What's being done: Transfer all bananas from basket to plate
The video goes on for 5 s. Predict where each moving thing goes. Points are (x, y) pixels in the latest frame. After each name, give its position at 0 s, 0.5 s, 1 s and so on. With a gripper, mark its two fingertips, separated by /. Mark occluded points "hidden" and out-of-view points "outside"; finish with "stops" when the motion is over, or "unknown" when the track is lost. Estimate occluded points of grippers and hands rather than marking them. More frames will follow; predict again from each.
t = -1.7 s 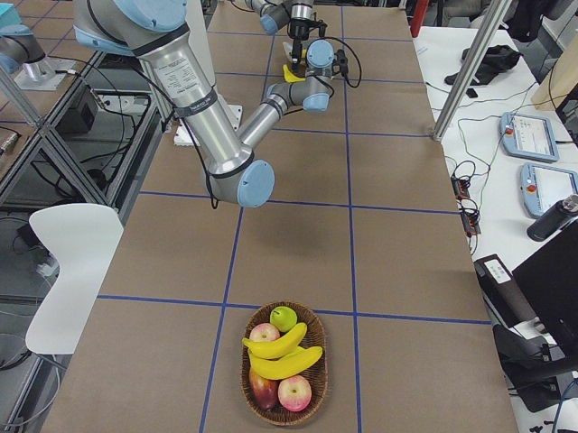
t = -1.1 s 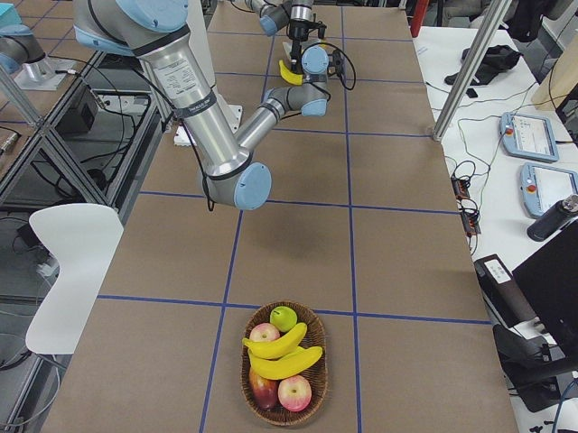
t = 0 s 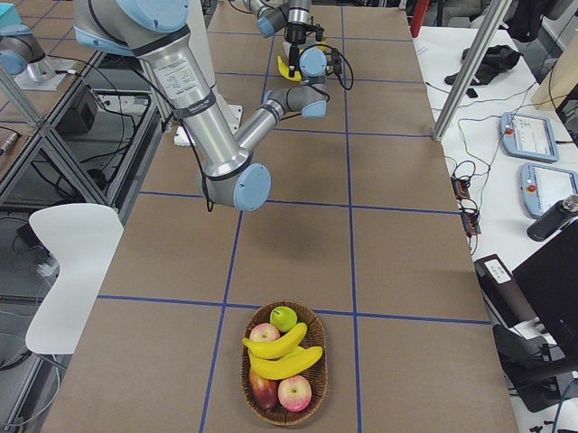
yellow banana: (293, 71) (298, 65) (303, 58) (307, 53) stops
robot's left gripper: (291, 77)/(290, 76) (291, 77)/(291, 76) (295, 71)/(296, 70) (299, 56)/(302, 57) (302, 53)/(306, 55) (301, 51)/(303, 54) (296, 52)/(298, 55) (295, 53)/(296, 57) (296, 52)/(297, 57) (300, 43)/(302, 51) (306, 34)/(308, 40)
robot's right gripper: (309, 69)/(311, 78) (309, 66)/(312, 81) (308, 75)/(313, 99) (314, 101)/(317, 124) (317, 111)/(319, 134) (318, 114)/(320, 137) (319, 114)/(321, 138) (319, 115)/(321, 138) (320, 113)/(322, 136) (321, 113)/(323, 136) (318, 137)/(319, 160)

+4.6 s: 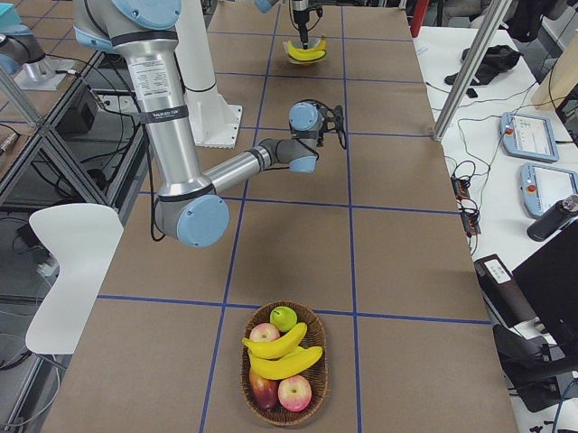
robot's left gripper: (302, 40)/(304, 48) (306, 32)/(308, 38) stops
robot's right gripper: (320, 115)/(322, 139) (317, 151)/(318, 175) (315, 208)/(319, 234) (316, 257)/(322, 286) (306, 295)/(318, 326) (291, 318)/(305, 347) (283, 321)/(300, 348) (281, 326)/(300, 349) (280, 326)/(298, 346) (271, 327)/(281, 352) (265, 329)/(273, 355)

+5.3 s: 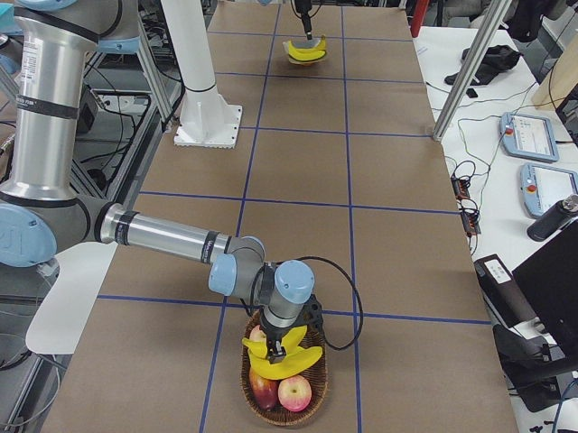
yellow banana: (276, 344) (276, 344) (275, 344) (272, 342) (275, 338) (282, 333) (283, 335) (296, 312) (318, 267) (341, 221) (351, 181)
robot's left gripper: (306, 33)/(309, 39) (306, 32)/(309, 38) (306, 32)/(308, 38) (306, 32)/(308, 38) (306, 32)/(309, 38) (306, 32)/(309, 38) (306, 32)/(309, 38) (307, 33)/(309, 38) (311, 37)/(315, 40) (317, 47)/(323, 48) (319, 57)/(329, 55)
robot's right gripper: (263, 329)/(269, 356) (258, 331)/(262, 358) (258, 333)/(261, 358) (258, 338)/(261, 354) (267, 333)/(270, 349) (275, 327)/(278, 343) (274, 330)/(277, 346) (286, 319)/(288, 335) (317, 278)/(318, 293) (339, 217)/(338, 231) (342, 169)/(341, 181)

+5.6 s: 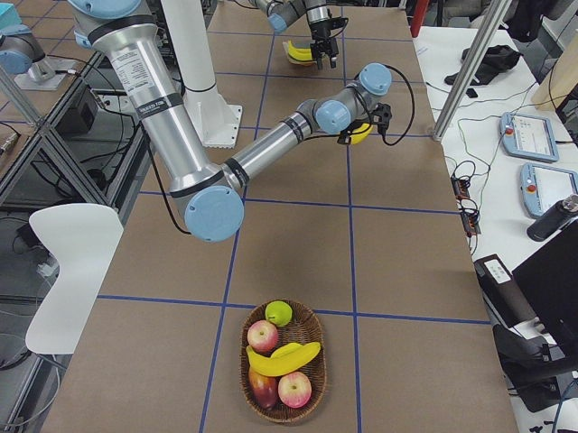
yellow banana: (358, 133) (350, 119) (346, 107) (341, 95) (341, 89) (342, 86) (342, 83) (341, 82) (339, 81) (337, 80) (332, 76)
robot's left gripper: (321, 68)/(333, 67) (320, 73)/(334, 70) (320, 74)/(335, 69) (327, 78)/(342, 71) (331, 81)/(346, 74) (328, 83)/(343, 76) (327, 83)/(342, 76) (326, 85)/(341, 78) (325, 86)/(339, 80) (328, 88)/(336, 84) (328, 87)/(335, 84)
robot's right gripper: (341, 131)/(339, 141) (338, 113)/(335, 123) (333, 99)/(329, 109) (321, 88)/(317, 98) (317, 83)/(312, 93) (322, 78)/(316, 88) (321, 76)/(315, 85) (319, 74)/(313, 84) (316, 74)/(310, 83) stops

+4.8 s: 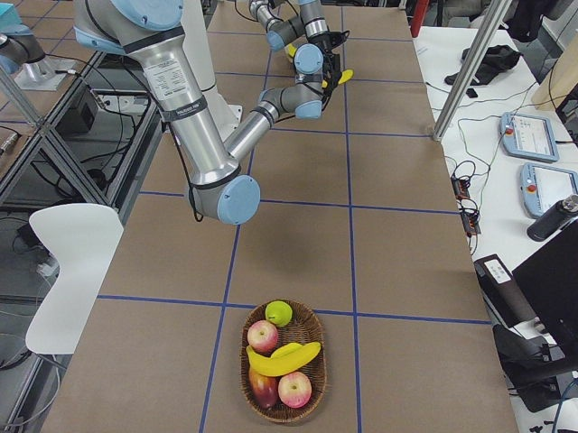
yellow banana: (336, 80) (327, 70) (317, 58) (306, 40) (309, 22) (310, 25) (311, 28) (311, 31) (309, 36) (308, 42) (306, 46)
robot's left gripper: (328, 88)/(335, 84) (327, 86)/(334, 83) (313, 65)/(317, 64) (304, 45)/(305, 47) (308, 27)/(308, 29) (309, 27)/(310, 30) (310, 30)/(311, 32) (307, 35)/(308, 38) (305, 42)/(305, 44) stops
robot's right gripper: (315, 72)/(309, 83) (316, 70)/(304, 92) (323, 94)/(313, 117) (328, 120)/(320, 143) (332, 137)/(325, 160) (334, 148)/(328, 173) (333, 149)/(328, 174) stops

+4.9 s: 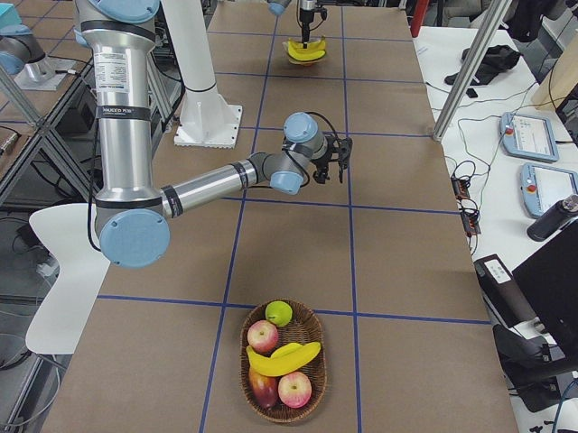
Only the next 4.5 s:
robot's left gripper: (303, 44)/(303, 47) (302, 41)/(303, 47) (305, 35)/(306, 39) (309, 31)/(309, 35) stops
robot's right gripper: (333, 153)/(327, 177) (333, 153)/(328, 177) (335, 161)/(330, 186) (335, 198)/(333, 226) (323, 259)/(324, 290) (284, 317)/(286, 351) (266, 341)/(266, 375) (269, 344)/(267, 379) (271, 351)/(267, 386) (270, 349)/(266, 382)

